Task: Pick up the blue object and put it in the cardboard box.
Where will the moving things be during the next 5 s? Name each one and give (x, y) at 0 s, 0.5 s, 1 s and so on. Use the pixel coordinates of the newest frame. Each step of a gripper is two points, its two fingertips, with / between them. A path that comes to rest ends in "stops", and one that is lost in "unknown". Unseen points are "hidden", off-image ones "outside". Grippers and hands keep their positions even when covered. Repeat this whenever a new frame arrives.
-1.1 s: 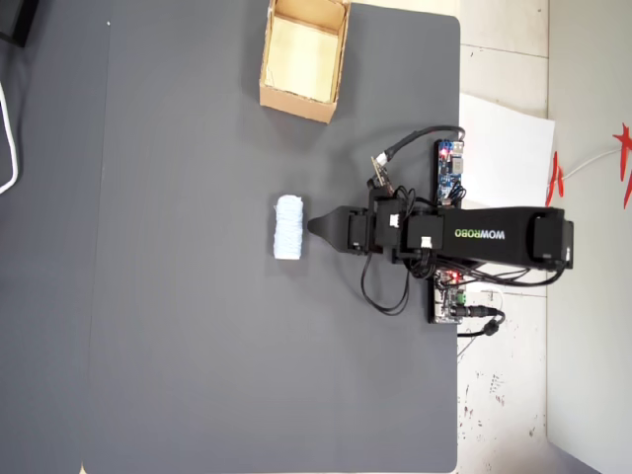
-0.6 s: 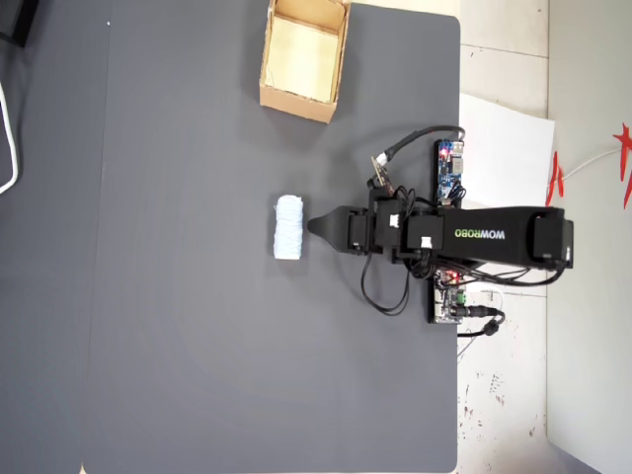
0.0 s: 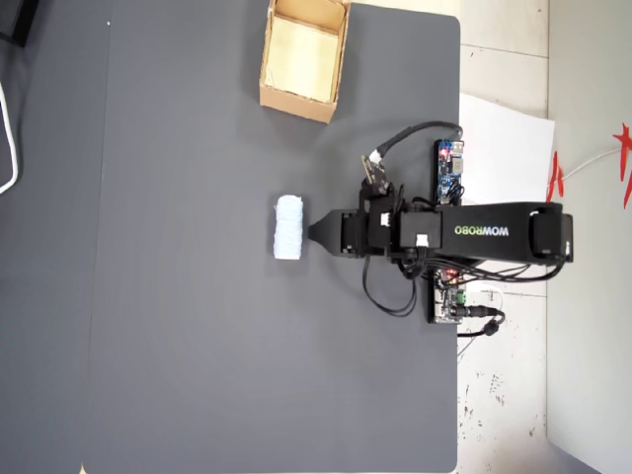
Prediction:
light blue spool of string: (288, 227) (288, 227) (289, 227) (291, 223) (303, 203) (306, 131) (307, 56) (299, 56) stops
black robot gripper: (307, 232)/(314, 234) (282, 228)/(308, 231) (274, 227)/(301, 230) (276, 223)/(303, 226) (293, 202)/(314, 209) (301, 124)/(314, 142) (308, 40)/(315, 73) (309, 36)/(313, 77) (296, 122)/(304, 150) (297, 203)/(309, 216) (307, 221)/(311, 224)

